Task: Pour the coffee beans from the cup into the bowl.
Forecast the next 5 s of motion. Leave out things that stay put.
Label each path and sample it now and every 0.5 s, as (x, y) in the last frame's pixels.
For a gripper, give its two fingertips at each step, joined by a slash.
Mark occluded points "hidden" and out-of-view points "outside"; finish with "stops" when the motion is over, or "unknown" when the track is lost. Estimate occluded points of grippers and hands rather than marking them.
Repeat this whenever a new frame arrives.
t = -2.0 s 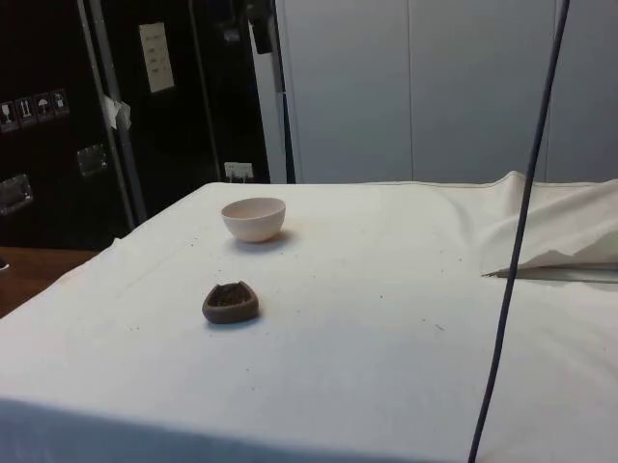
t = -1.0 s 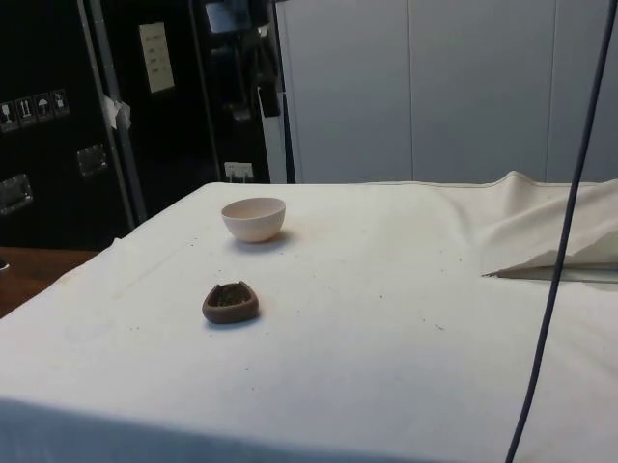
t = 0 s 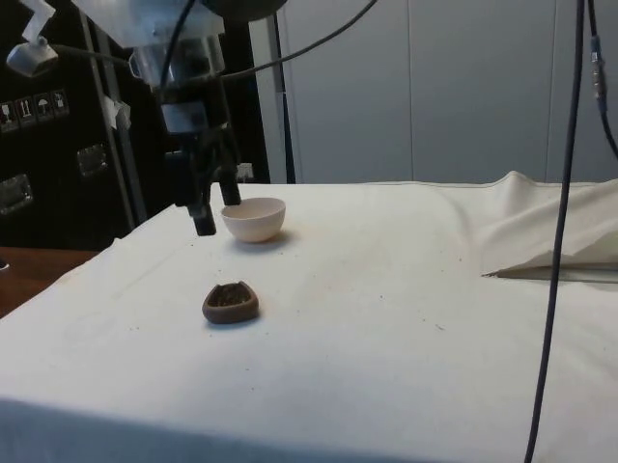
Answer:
black two-finger gripper: (207, 233)/(232, 204) (210, 249)/(232, 217) (222, 267)/(237, 235) (224, 294)/(236, 259) (224, 311)/(235, 274) (223, 326)/(233, 287) (223, 334)/(233, 294) (223, 331)/(231, 296) (223, 323)/(228, 299) (221, 321)/(227, 297) (219, 318)/(225, 294)

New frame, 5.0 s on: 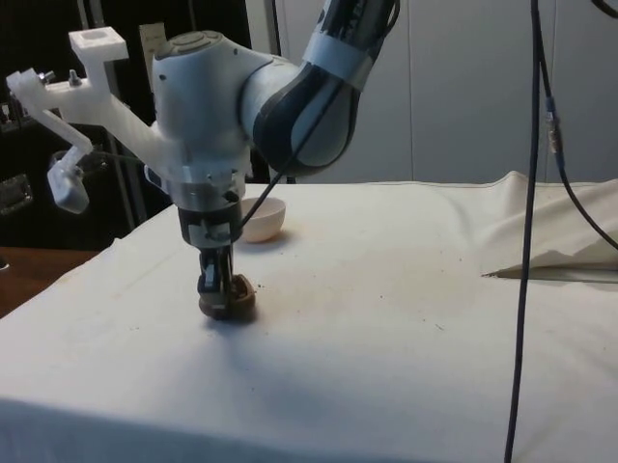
small brown cup: (228, 297) (215, 264) (207, 234) (200, 208) (194, 188) (193, 177) (199, 170) (209, 163) (221, 158) (232, 154) (232, 157)
black two-finger gripper: (219, 318)/(225, 294) (208, 285)/(215, 262) (199, 252)/(208, 232) (192, 224)/(203, 206) (185, 202)/(198, 186) (183, 188)/(197, 175) (189, 178)/(202, 167) (200, 171)/(212, 161) (213, 164)/(224, 155) (224, 160)/(235, 152) (223, 161)/(234, 154)

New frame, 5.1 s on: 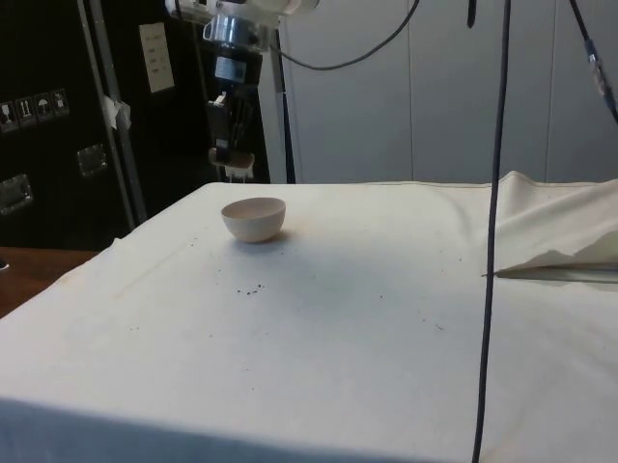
small brown cup: (232, 158) (236, 165) (241, 171) (242, 174) (239, 172) (237, 168) (235, 164) (233, 159) (232, 154) (232, 150) (234, 145)
black two-finger gripper: (222, 161)/(234, 154) (227, 166)/(238, 158) (231, 170)/(242, 163) (232, 171)/(244, 164) (228, 168)/(243, 163) (225, 161)/(243, 159) (223, 153)/(244, 155) (221, 144)/(244, 150) (220, 137)/(244, 146) (220, 129)/(245, 141) (223, 122)/(245, 136)

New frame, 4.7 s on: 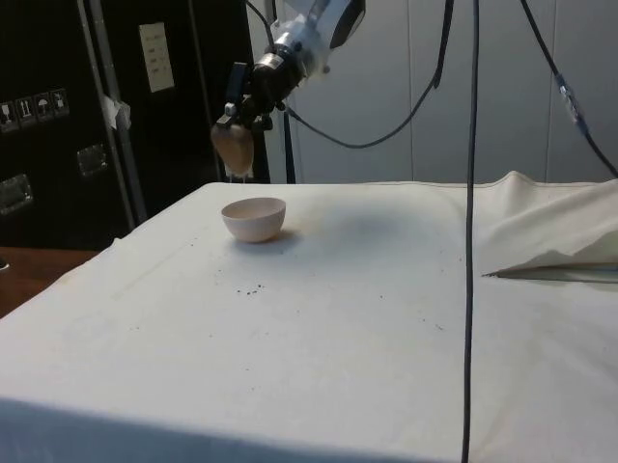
small brown cup: (233, 149) (235, 142) (238, 136) (239, 132) (237, 135) (236, 132) (236, 131) (236, 131) (236, 140) (237, 152) (235, 164)
black two-finger gripper: (221, 126)/(245, 139) (224, 119)/(246, 134) (227, 112)/(246, 129) (228, 107)/(245, 125) (228, 109)/(244, 128) (229, 105)/(243, 125) (229, 103)/(242, 123) (229, 103)/(242, 123) (229, 113)/(243, 132) (228, 126)/(244, 144) (226, 139)/(243, 154)

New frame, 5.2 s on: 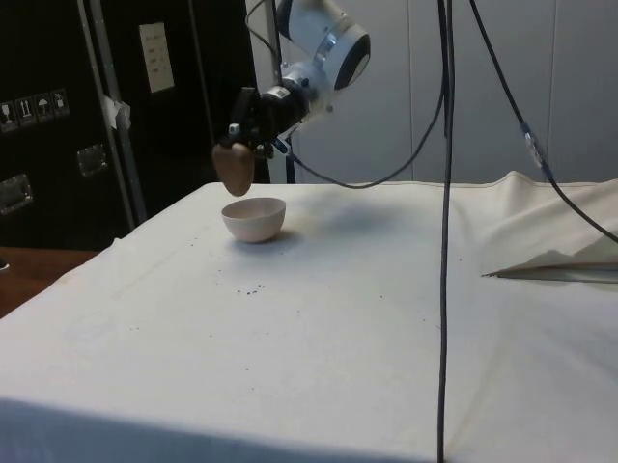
small brown cup: (234, 168) (230, 171) (233, 173) (242, 174) (253, 179) (264, 189) (270, 199) (274, 210) (276, 219) (277, 224) (277, 229)
black two-finger gripper: (224, 144)/(242, 158) (219, 147)/(238, 160) (223, 150)/(241, 161) (233, 152)/(250, 162) (243, 161)/(260, 169) (254, 173)/(269, 177) (262, 187)/(275, 188) (267, 201)/(277, 199) (267, 214)/(278, 208) (269, 221)/(278, 214) (270, 228)/(277, 219)

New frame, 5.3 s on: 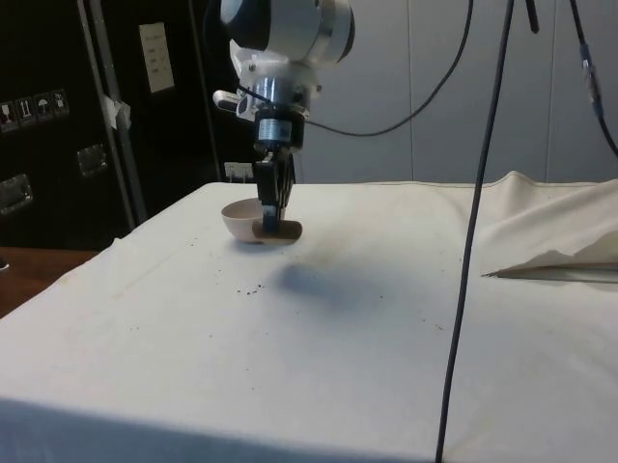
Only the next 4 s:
small brown cup: (277, 231) (278, 233) (278, 235) (276, 236) (277, 238) (273, 246) (270, 253) (271, 263) (271, 267)
black two-finger gripper: (270, 232)/(277, 223) (270, 237)/(276, 226) (270, 242)/(275, 230) (269, 244)/(273, 231) (271, 249)/(272, 234) (267, 257)/(270, 242) (264, 266)/(267, 250) (265, 277)/(269, 260) (264, 285)/(271, 261)

